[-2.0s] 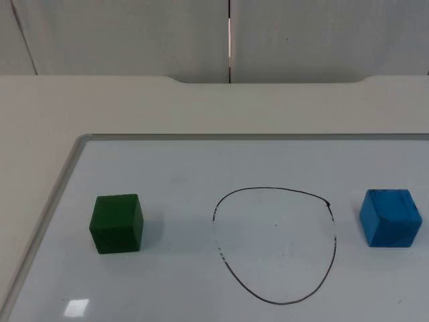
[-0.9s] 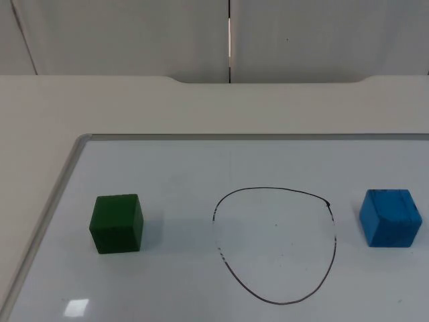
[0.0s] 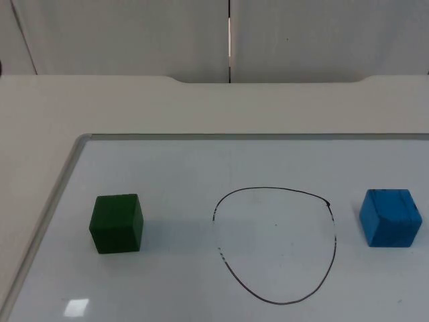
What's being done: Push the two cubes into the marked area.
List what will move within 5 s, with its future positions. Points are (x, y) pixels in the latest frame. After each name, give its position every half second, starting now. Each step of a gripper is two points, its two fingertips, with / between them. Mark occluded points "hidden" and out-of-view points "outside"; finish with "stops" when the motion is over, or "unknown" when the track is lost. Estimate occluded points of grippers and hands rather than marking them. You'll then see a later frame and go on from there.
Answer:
green cube: (117, 223) (117, 223) (117, 223) (120, 223) (126, 223) (134, 223) (148, 223) (160, 225) (172, 226) (178, 227) (192, 229)
robot's left gripper: outside (1, 212)/(1, 212) (50, 226)/(50, 226) (80, 234)/(80, 234) (102, 230)/(102, 230) (115, 228)/(115, 228) (124, 224)/(124, 224) (137, 225)/(137, 225) (148, 225)/(148, 225) (154, 225)/(154, 225) (167, 228)/(167, 228)

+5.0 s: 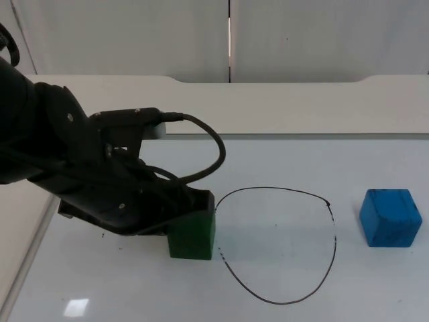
green cube: (192, 229) (194, 230) (204, 231) (217, 232) (236, 230) (250, 230) (255, 231) (258, 229) stops
robot's left gripper: (167, 228)/(167, 228) (168, 233)/(168, 233) (178, 234)/(178, 234) (190, 247)/(190, 247) (213, 242)/(213, 242) (226, 246)/(226, 246) (227, 246)/(227, 246) (227, 149)/(227, 149) (66, 38)/(66, 38) outside outside

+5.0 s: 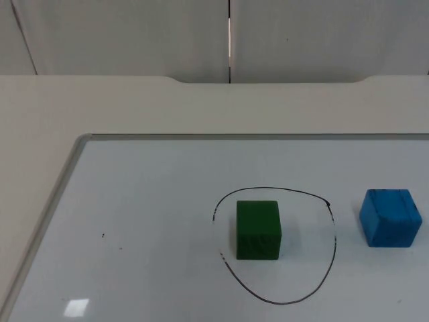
blue cube: (390, 218) (390, 218) (390, 218) (390, 218) (390, 218) (390, 218) (390, 218) (390, 218) (389, 219) (376, 221) (363, 224)
robot's right gripper: outside outside outside outside outside outside outside outside (420, 213)/(420, 213) (404, 214)/(404, 214) (394, 214)/(394, 214)

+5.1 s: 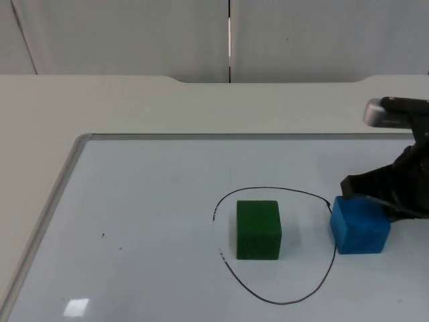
blue cube: (360, 225) (357, 225) (350, 226) (336, 229) (312, 233) (302, 234) stops
robot's right gripper: (390, 215)/(390, 215) (388, 220)/(388, 220) (383, 220)/(383, 220) (367, 222)/(367, 222) (346, 222)/(346, 222) (335, 227)/(335, 227) (343, 226)/(343, 226) (400, 95)/(400, 95) outside stops

